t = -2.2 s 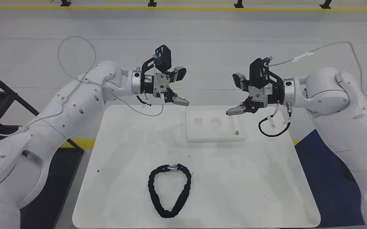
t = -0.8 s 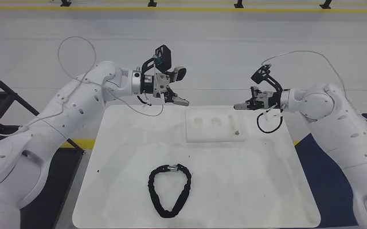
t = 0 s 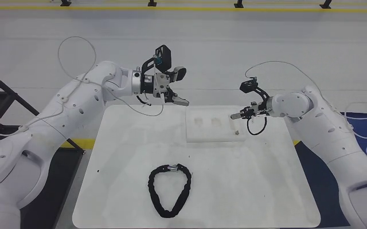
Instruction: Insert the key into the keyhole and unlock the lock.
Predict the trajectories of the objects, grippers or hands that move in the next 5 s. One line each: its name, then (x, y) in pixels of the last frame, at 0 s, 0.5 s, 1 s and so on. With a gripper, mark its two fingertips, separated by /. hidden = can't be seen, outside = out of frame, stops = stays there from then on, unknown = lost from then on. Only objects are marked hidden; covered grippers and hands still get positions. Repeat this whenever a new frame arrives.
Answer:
small silver key: (237, 133) (237, 133) (237, 133) (237, 133) (237, 133) (237, 133) (237, 133) (232, 124) (229, 117) (235, 114) (247, 108)
robot's right gripper: (231, 118)/(251, 109) (230, 121)/(251, 113) (226, 131)/(249, 125) (221, 133)/(246, 129) (226, 134)/(243, 132) (230, 135)/(240, 135) (235, 134)/(237, 134) (237, 128)/(237, 128) (228, 116)/(228, 116) (238, 114)/(238, 114) (249, 110)/(249, 110)

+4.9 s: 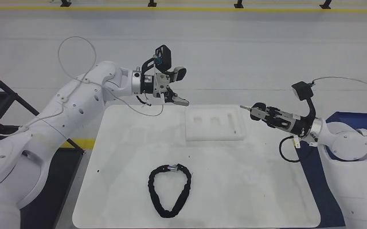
small silver key: (247, 108) (247, 108) (247, 108) (247, 108) (247, 108) (247, 108) (247, 108) (247, 108) (247, 108) (247, 108) (239, 118)
black chain lock: (170, 190) (170, 190) (170, 190) (170, 190) (170, 190) (170, 190) (170, 190) (170, 190) (170, 190) (171, 189) (180, 181)
robot's left gripper: (185, 71)/(188, 105) (185, 71)/(188, 105) (179, 93)/(182, 123) (180, 128)/(180, 156) (180, 139)/(178, 168) (180, 139)/(178, 168) (174, 146)/(171, 177) (173, 151)/(170, 183) (174, 154)/(172, 178) (176, 164)/(176, 164) (185, 155)/(185, 156)

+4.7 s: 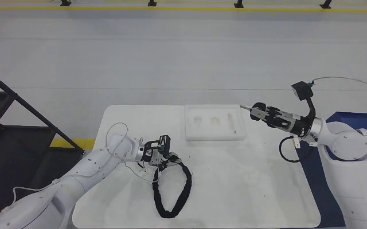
small silver key: (247, 108) (234, 124) (228, 139) (228, 141) (227, 146) (225, 148) (225, 145) (225, 144) (225, 144) (224, 144) (223, 145)
black chain lock: (172, 188) (185, 176) (197, 151) (200, 153) (203, 156) (207, 153) (210, 150) (210, 152) (209, 153) stops
robot's left gripper: (178, 161)/(178, 162) (190, 151)/(190, 153) (201, 142)/(201, 144) (207, 143)/(207, 144) (206, 143)/(206, 145) (215, 141)/(215, 142) (216, 140)/(216, 141) (216, 141)/(216, 142) stops
robot's right gripper: (249, 110)/(249, 110) (237, 126)/(237, 126) (230, 140)/(230, 139) (232, 143)/(232, 143) (232, 145)/(232, 145) (226, 148)/(226, 148) (225, 147)/(226, 147) (226, 145)/(226, 145) (226, 145)/(227, 145) (225, 145)/(225, 145) (223, 146)/(223, 146)

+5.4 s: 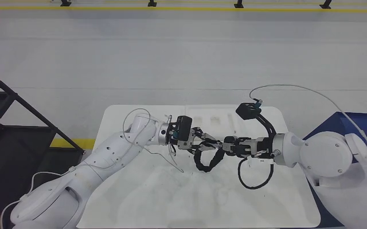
small silver key: (221, 146) (220, 146) (218, 144) (216, 138) (217, 134) (219, 131) (220, 130) (221, 131) (221, 132) (220, 136) (219, 141)
black chain lock: (209, 156) (209, 158) (208, 157) (206, 156) (204, 153) (203, 152) (204, 151) (204, 151) (204, 151) (203, 152) (201, 155)
robot's left gripper: (218, 144)/(217, 145) (218, 144)/(218, 146) (218, 144)/(217, 146) (214, 141)/(214, 142) (210, 134)/(210, 135) (209, 132)/(209, 133) (210, 132)/(210, 133) (211, 133)/(211, 134) (211, 134)/(211, 135) (211, 137)/(211, 138) (209, 142)/(209, 143)
robot's right gripper: (221, 147)/(222, 146) (220, 147)/(220, 146) (218, 144)/(218, 144) (216, 137)/(221, 136) (214, 148)/(231, 132) (222, 168)/(234, 139) (218, 170)/(230, 131) (212, 171)/(224, 130) (212, 177)/(221, 135) (219, 172)/(224, 129) (221, 165)/(225, 122)

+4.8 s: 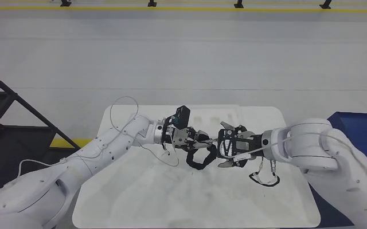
small silver key: (219, 140) (218, 143) (217, 145) (218, 146) (217, 146) (208, 155) (208, 171) (208, 184) stops
black chain lock: (202, 154) (201, 156) (199, 159) (203, 161) (209, 168) (205, 171) (204, 175) stops
robot's left gripper: (210, 141)/(210, 142) (209, 143)/(209, 144) (208, 145)/(208, 146) (211, 148)/(211, 149) (208, 147)/(208, 148) (198, 155)/(198, 156) (200, 168)/(199, 172) (201, 131)/(200, 162) (191, 84)/(191, 120) (189, 68)/(192, 103) (189, 68)/(192, 102)
robot's right gripper: (220, 170)/(222, 126) (218, 157)/(220, 129) (215, 145)/(216, 138) (213, 144)/(213, 144) (212, 155)/(218, 137) (222, 160)/(234, 124) (226, 158)/(238, 125) (226, 152)/(236, 120) (231, 128)/(237, 94) (234, 111)/(239, 77) (234, 111)/(238, 77)

